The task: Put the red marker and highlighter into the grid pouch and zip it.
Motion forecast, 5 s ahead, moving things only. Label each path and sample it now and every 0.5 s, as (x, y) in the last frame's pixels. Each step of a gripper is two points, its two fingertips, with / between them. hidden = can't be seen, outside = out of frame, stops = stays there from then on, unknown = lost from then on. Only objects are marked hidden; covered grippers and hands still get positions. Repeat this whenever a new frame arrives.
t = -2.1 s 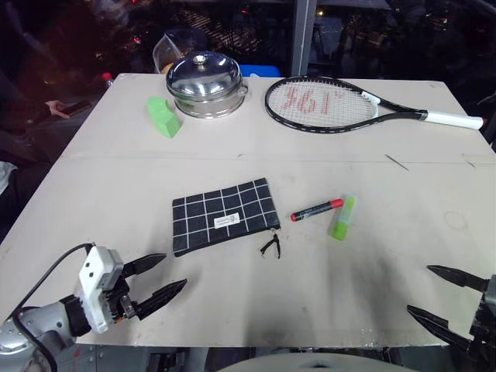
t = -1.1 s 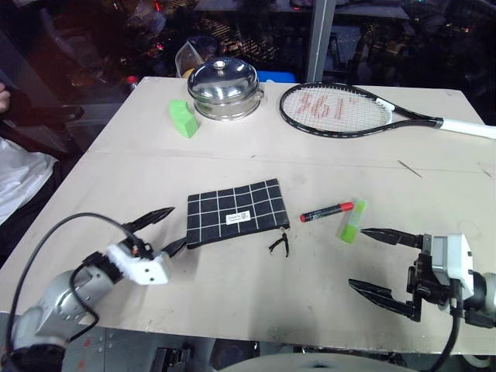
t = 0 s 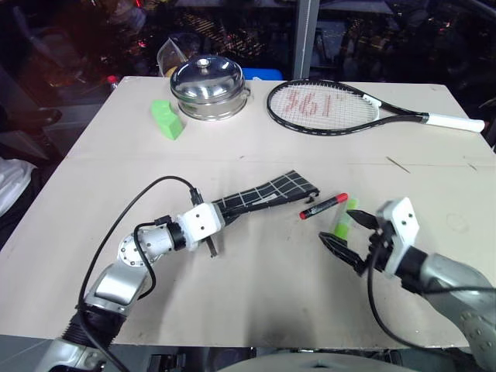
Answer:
black grid pouch: (262, 195) (267, 194) (270, 193) (277, 193) (293, 191) (312, 184) (306, 175) (294, 176) (290, 187) (277, 173) (260, 175)
left gripper: (240, 205)/(243, 212) (248, 203)/(250, 208) (250, 202)/(252, 208) (254, 201)/(255, 207) (263, 198)/(265, 202) (280, 189)/(281, 194) (274, 185)/(276, 190) (265, 187)/(267, 192) (263, 190)/(265, 195) (257, 186)/(259, 191) (235, 187)/(237, 192)
right gripper: (346, 212)/(319, 234) (329, 188)/(304, 199) (313, 191)/(299, 198) (301, 199)/(297, 203) (287, 200)/(284, 204) (275, 198)/(273, 202) (299, 201)/(292, 208) (316, 194)/(309, 202) (312, 184)/(309, 189) (284, 160)/(280, 188) (314, 166)/(310, 205)

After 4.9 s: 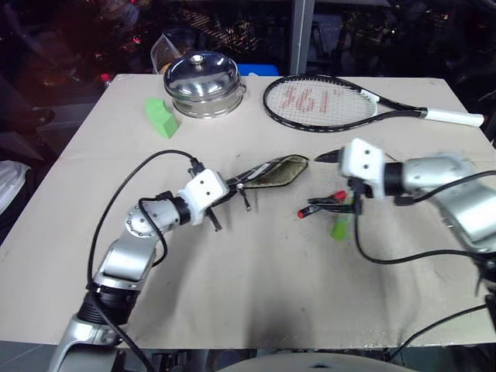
black grid pouch: (262, 174) (251, 178) (255, 172) (268, 178) (281, 183) (284, 182) (279, 181) (279, 181) (291, 178) (286, 174) (286, 174)
red and black marker: (322, 206) (322, 206) (315, 184) (305, 185) (295, 187) (285, 184) (279, 183) (279, 182) hidden hidden hidden
green highlighter: (343, 220) (343, 220) (352, 222) (352, 222) (352, 222) (352, 222) (347, 223) (332, 185) (300, 181) (295, 176) (293, 176)
left gripper: (237, 185)/(239, 191) (227, 192)/(229, 198) (231, 185)/(233, 191) (243, 188)/(245, 193) (255, 191)/(258, 196) (255, 189)/(258, 194) (251, 187)/(254, 192) (252, 187)/(254, 191) (267, 187)/(268, 191) (259, 183)/(261, 188) (257, 182)/(259, 187)
right gripper: (314, 160)/(308, 202) (315, 191)/(317, 217) (310, 178)/(308, 188) (304, 179)/(303, 190) (299, 180)/(298, 191) (326, 170)/(326, 204) (340, 209)/(339, 226) (331, 179)/(329, 195) (293, 174)/(292, 187) (315, 160)/(309, 187) (283, 198)/(276, 215)

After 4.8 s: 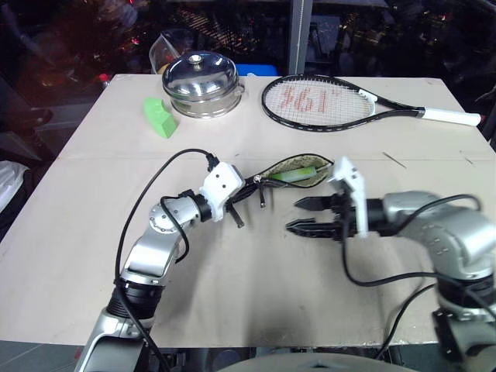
black grid pouch: (284, 174) (287, 175) (290, 176) (285, 176) (278, 181) (274, 189) (277, 188) (273, 188) (270, 186) (270, 185) (270, 178)
left gripper: (256, 182)/(258, 188) (259, 182)/(261, 187) (261, 183)/(264, 188) (258, 185)/(259, 189) (253, 183)/(258, 200) (250, 181)/(261, 216) (255, 189)/(262, 204) (248, 193)/(253, 207) (244, 201)/(251, 217) (253, 205)/(260, 218) (261, 191)/(263, 195)
right gripper: (294, 204)/(285, 226) (267, 188)/(263, 199) (270, 180)/(267, 186) (337, 164)/(334, 169) (366, 170)/(356, 182) (350, 198)/(329, 222) (321, 208)/(300, 224) (304, 203)/(284, 214) (297, 196)/(287, 203) (296, 193)/(292, 198) (298, 188)/(294, 193)

